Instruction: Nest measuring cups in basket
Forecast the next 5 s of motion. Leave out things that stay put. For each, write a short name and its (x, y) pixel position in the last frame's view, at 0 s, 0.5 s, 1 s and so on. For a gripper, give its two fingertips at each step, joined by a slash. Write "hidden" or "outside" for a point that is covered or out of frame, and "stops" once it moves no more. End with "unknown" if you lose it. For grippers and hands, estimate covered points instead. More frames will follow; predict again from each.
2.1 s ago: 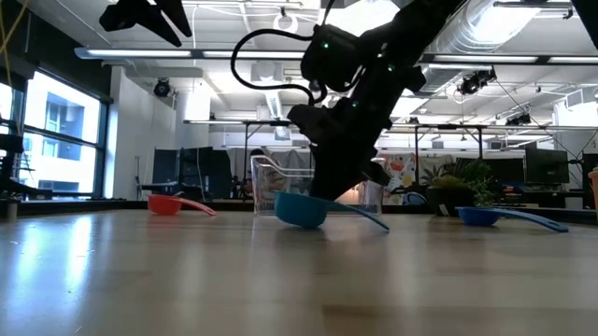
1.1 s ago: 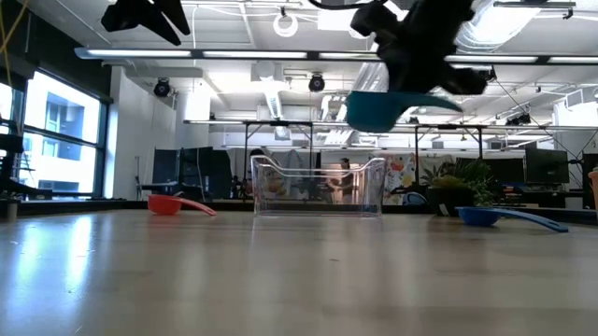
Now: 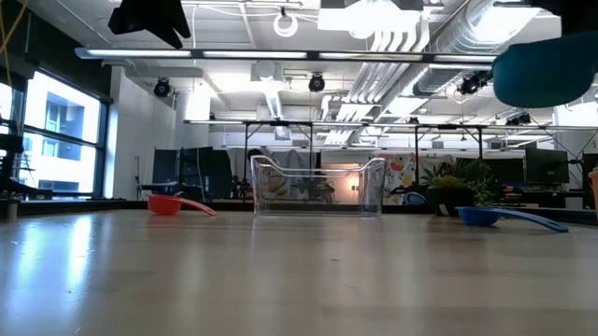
teal measuring cup: (548, 71) (576, 39) (591, 73) hidden hidden (591, 145) (590, 159) stops
orange measuring cup: (595, 190) (595, 190) (595, 190) (595, 190) (595, 190) (591, 203) stops
robot's left gripper: (182, 48)/(188, 40) (187, 66)/(194, 58) (200, 59)/(206, 50) (200, 59)/(206, 50) (200, 59)/(206, 50) (201, 58)/(206, 50) (203, 57)/(208, 49) (206, 55)/(211, 47) stops
robot's right gripper: (569, 87)/(569, 87) outside outside outside outside outside outside outside outside outside outside

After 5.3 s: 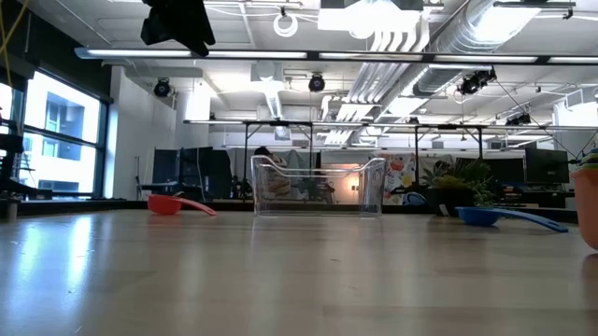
red measuring cup: (172, 204) (172, 204) (172, 204) (172, 204) (172, 204) (172, 204) (173, 204) (174, 204) (173, 197) (179, 174) (209, 106)
robot's left gripper: (207, 55)/(212, 46) (207, 55)/(212, 46) (198, 72)/(205, 65) (184, 102)/(190, 100) (150, 147)/(153, 147) (154, 175)/(155, 176) (159, 196)/(160, 199) (167, 198)/(167, 199) (164, 198)/(164, 198) (168, 166)/(168, 166) (199, 106)/(199, 106)
robot's right gripper: outside outside (517, 38)/(532, 48) (477, 43)/(486, 52) (460, 64)/(469, 69) (451, 69)/(461, 75) (448, 69)/(459, 75) (447, 69)/(459, 75) (447, 69)/(459, 75) (426, 58)/(438, 66) (403, 69)/(415, 78)

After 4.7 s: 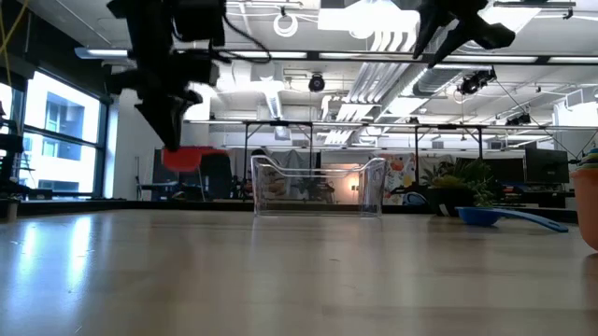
red measuring cup: (186, 158) (225, 71) (219, 55) (219, 41) (223, 44) (235, 69) (245, 71) (255, 72) (263, 73) stops
robot's left gripper: (175, 149)/(175, 149) (205, 71)/(205, 71) (196, 54)/(196, 54) (195, 43)/(194, 43) (191, 43)/(189, 44) (206, 82)/(205, 83) (232, 71)/(231, 72) (234, 79)/(233, 79) (236, 82)/(235, 82) stops
robot's right gripper: (415, 59)/(428, 67) (391, 70)/(403, 80) (329, 39)/(341, 55) (283, 6)/(292, 25) (275, 36)/(285, 53) (288, 63)/(298, 79) (284, 70)/(305, 98) (284, 72)/(306, 101) (284, 75)/(305, 102) (278, 69)/(300, 98) (278, 69)/(299, 97)

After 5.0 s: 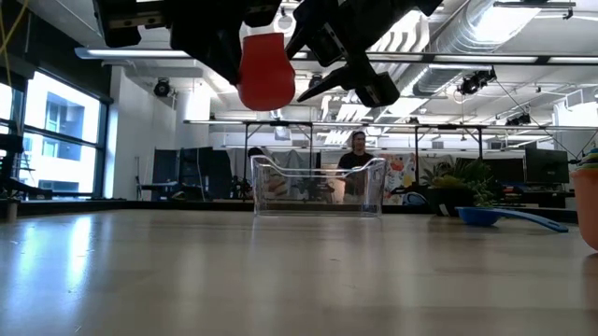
red measuring cup: (265, 74) (264, 73) (262, 72) (261, 74) (259, 74) (260, 73) (262, 76) (260, 80) (259, 82) (273, 72) (297, 61)
robot's left gripper: (240, 81)/(239, 81) (239, 79)/(238, 80) (237, 80)/(236, 81) (237, 80)/(236, 81) (232, 81)/(231, 81) (236, 79)/(235, 79) (237, 77)/(236, 77) (235, 76)/(234, 77) (239, 75)/(239, 76) (247, 70)/(247, 70) (271, 42)/(271, 42)
robot's right gripper: (278, 69)/(299, 97) (282, 74)/(297, 95) (279, 75)/(298, 101) (279, 71)/(298, 98) (276, 67)/(296, 96) (277, 62)/(292, 87) (281, 72)/(290, 87) (288, 81)/(289, 82) (288, 75)/(288, 75) (296, 43)/(297, 45) (311, 27)/(312, 29)

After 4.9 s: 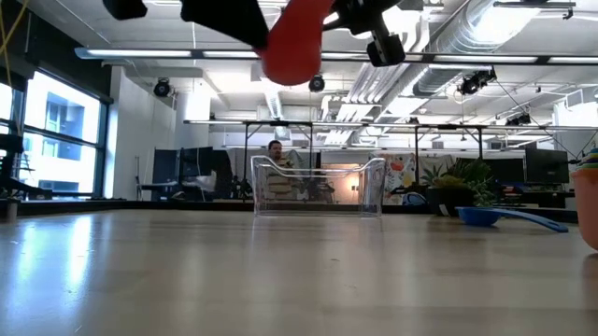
red measuring cup: (294, 45) (306, 125) (308, 187) (314, 191) (304, 207) (313, 221) (310, 226) stops
robot's left gripper: (267, 46)/(267, 46) (277, 119)/(277, 119) (278, 175)/(277, 176) (284, 181)/(283, 182) (272, 194)/(271, 195) (276, 194)/(267, 197) (265, 168)/(245, 173) (214, 66)/(195, 62) outside outside outside
robot's right gripper: (310, 27)/(311, 29) (313, 30)/(314, 31) (316, 34)/(317, 35) (317, 35)/(318, 36) (317, 34)/(318, 36) (316, 34)/(317, 36) (319, 35)/(320, 37) (363, 59)/(365, 61) (353, 68)/(372, 87) (325, 130)/(345, 144) (320, 185)/(343, 198)

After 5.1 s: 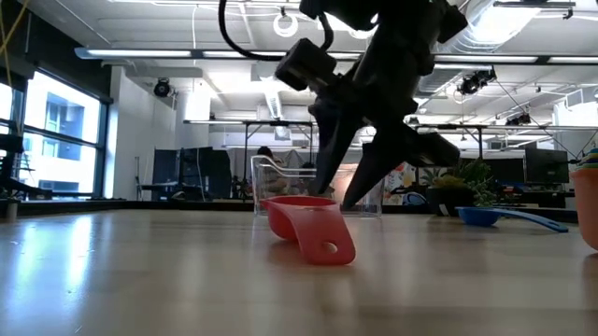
red measuring cup: (309, 227) (309, 227) (320, 166) (391, 74) (526, 37) hidden (589, 77) (580, 53) (570, 32) (566, 55) (582, 86)
robot's right gripper: (321, 192)/(343, 204) (321, 215)/(337, 223) (336, 213)/(337, 213) (388, 99)/(388, 100) (545, 57)/(545, 58) outside outside outside outside outside outside

